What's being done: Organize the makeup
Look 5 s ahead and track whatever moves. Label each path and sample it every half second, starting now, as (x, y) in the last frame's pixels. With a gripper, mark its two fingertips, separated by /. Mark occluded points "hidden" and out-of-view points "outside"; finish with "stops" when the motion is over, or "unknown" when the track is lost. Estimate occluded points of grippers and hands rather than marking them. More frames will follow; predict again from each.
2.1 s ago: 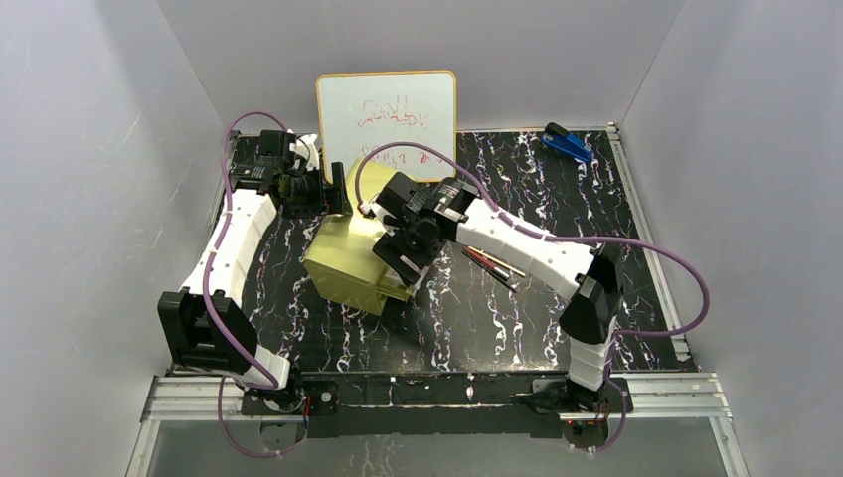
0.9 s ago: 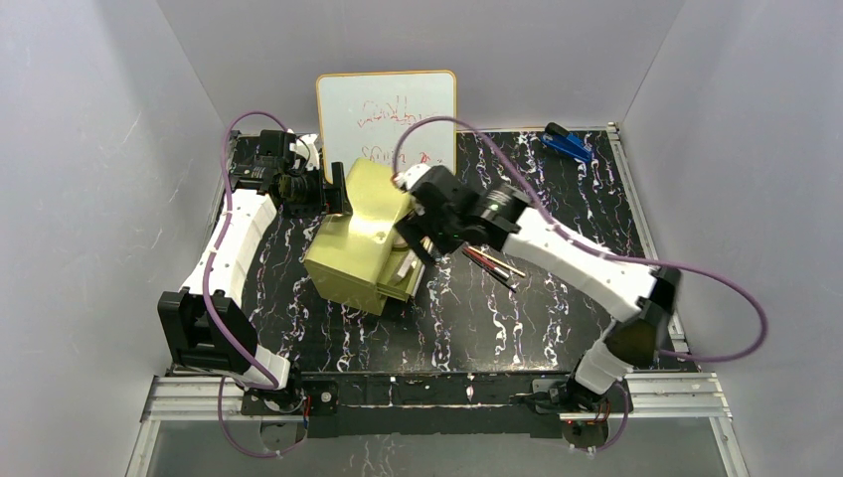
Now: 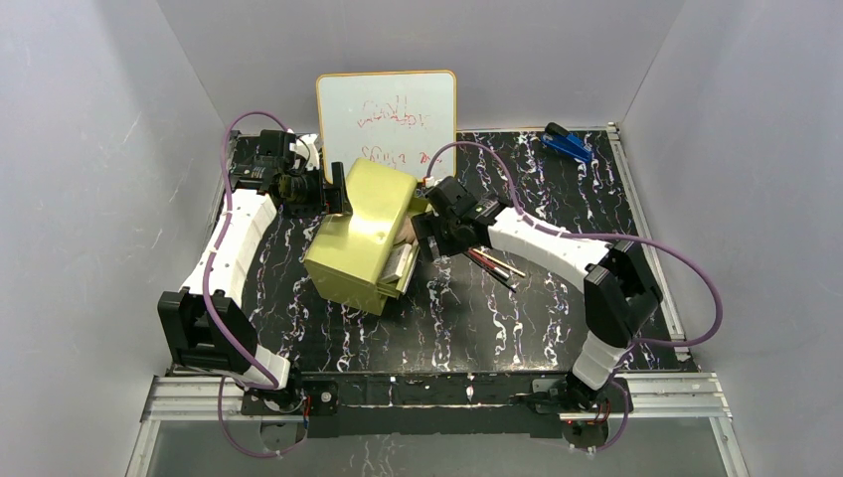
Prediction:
robot's right gripper: (425, 258)/(460, 247) (433, 237)/(470, 226) (417, 250)/(452, 235) (409, 255)/(443, 240) (403, 258)/(437, 242) (403, 262)/(436, 246) (400, 263)/(432, 247) (397, 268)/(430, 253) (406, 263)/(440, 248) (425, 269)/(459, 253) (404, 258)/(435, 244)

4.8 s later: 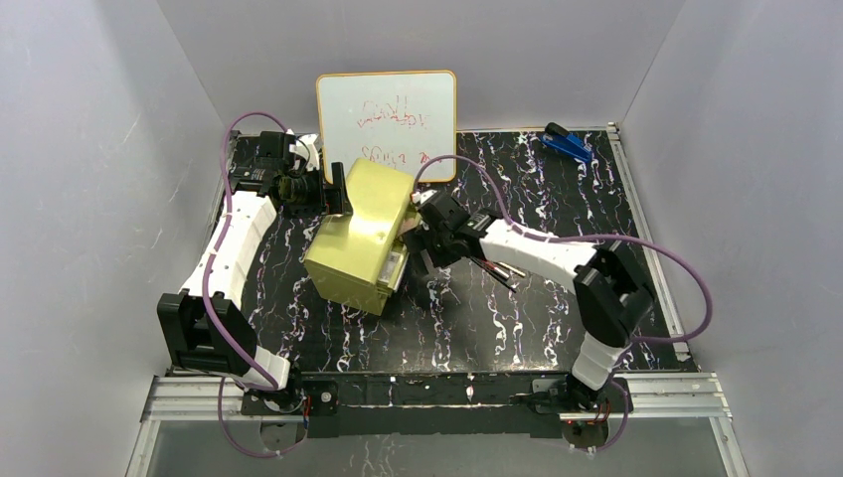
robot's right gripper: (418, 270)/(450, 255) (395, 257)/(426, 246) (405, 268)/(421, 269) (393, 249)/(401, 252) (389, 244)/(396, 247) (390, 245)/(393, 248) (409, 251)/(409, 251) (405, 245)/(408, 247) (395, 242)/(398, 247) (400, 251)/(404, 257) (392, 237)/(395, 242)

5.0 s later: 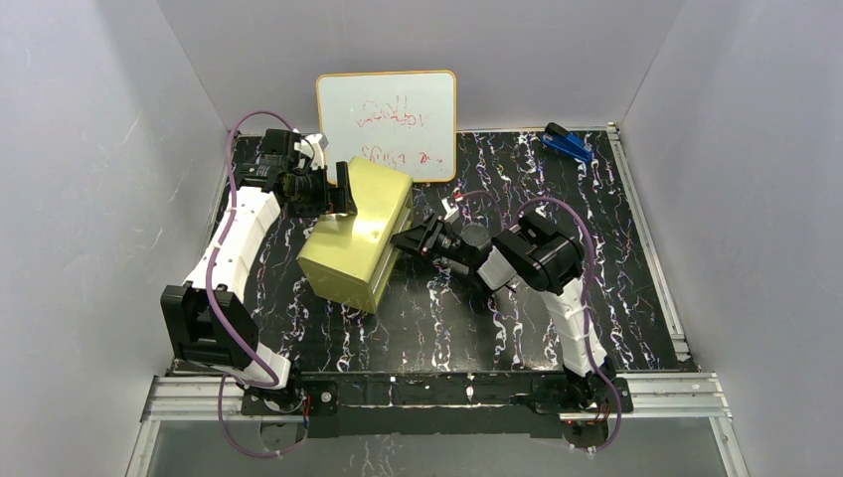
red lip gloss tube: hidden hidden hidden hidden hidden (486, 264) (486, 264) (486, 264) (488, 260) (489, 252) (484, 237)
robot's right gripper: (391, 236)/(394, 241) (389, 240)/(389, 241) (398, 245)/(398, 246) (417, 253)/(418, 254) (433, 258)/(438, 265) (443, 216)/(471, 216) (496, 260)/(522, 255) (496, 270)/(514, 267) (491, 272)/(507, 269) (492, 261)/(493, 261) (493, 252)/(494, 252)

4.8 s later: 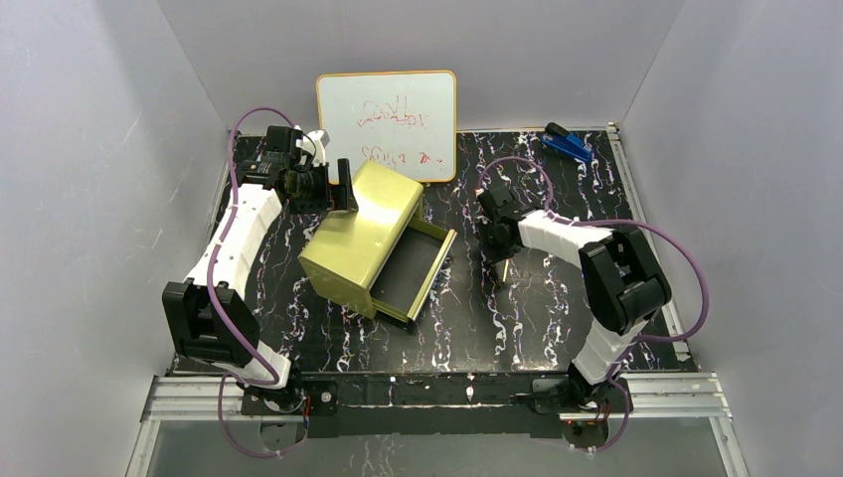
red lip gloss tube: (490, 245) (472, 220) (447, 227) (419, 250) (409, 262) (402, 264) (419, 269) (425, 269) stops
thin black makeup pencil: (490, 266) (489, 266) (489, 266) (489, 266) (489, 266) (489, 266) (489, 266) (489, 266) (489, 266) (490, 265) (486, 248)
robot's right gripper: (492, 260)/(493, 259) (479, 229)/(481, 229) (448, 255)/(449, 256) (409, 264)/(410, 265) (404, 269)/(408, 273) (390, 252)/(410, 269) (428, 225)/(453, 231) (487, 267)/(501, 264) (482, 255)/(494, 253) (481, 256)/(490, 254) (491, 255)/(491, 255)

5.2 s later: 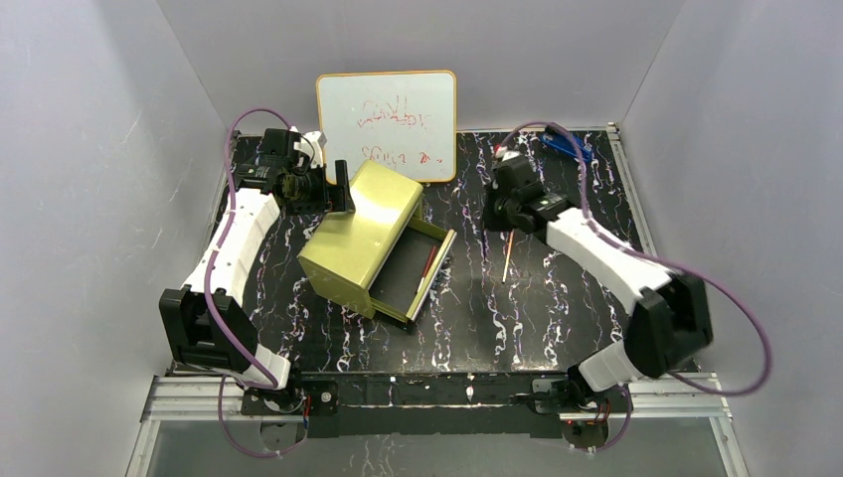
thin black makeup pencil: (485, 240) (444, 246) (422, 259) (406, 270) (411, 276) stops
thin gold makeup pencil: (508, 254) (508, 254) (508, 254) (508, 254) (508, 254) (508, 254) (508, 254) (507, 255) (484, 261) (422, 273) (401, 269)
robot's right gripper: (483, 223)/(483, 223) (451, 231)/(451, 231) (432, 249)/(432, 249) (412, 252)/(418, 258) (416, 235)/(424, 242) (497, 243)/(504, 247) (504, 267)/(511, 269) (508, 265)/(508, 265) (481, 251)/(481, 251) (422, 276)/(422, 276) (395, 275)/(399, 277)

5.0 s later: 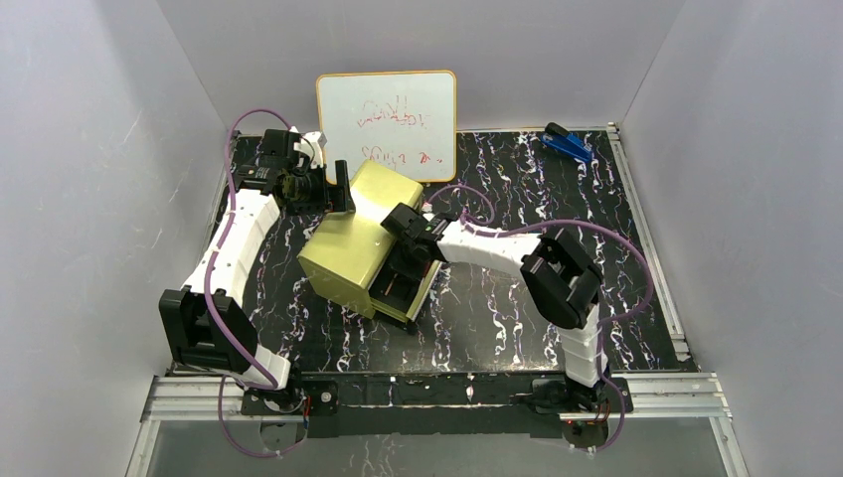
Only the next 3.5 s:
yellow-green drawer box: (371, 241) (371, 241) (371, 241) (370, 240) (361, 236) (349, 231) stops
robot's left gripper: (321, 213)/(356, 208) (321, 213)/(356, 208) (321, 213)/(356, 208) (321, 213)/(356, 208) (321, 213)/(356, 209) (319, 215)/(354, 210) (298, 188)/(333, 181) unknown
robot's right gripper: (393, 274)/(399, 277) (394, 263)/(404, 269) (440, 279)/(462, 276) (450, 279)/(486, 271) (409, 252)/(441, 263) (391, 240)/(421, 257) (427, 231)/(463, 234) unknown

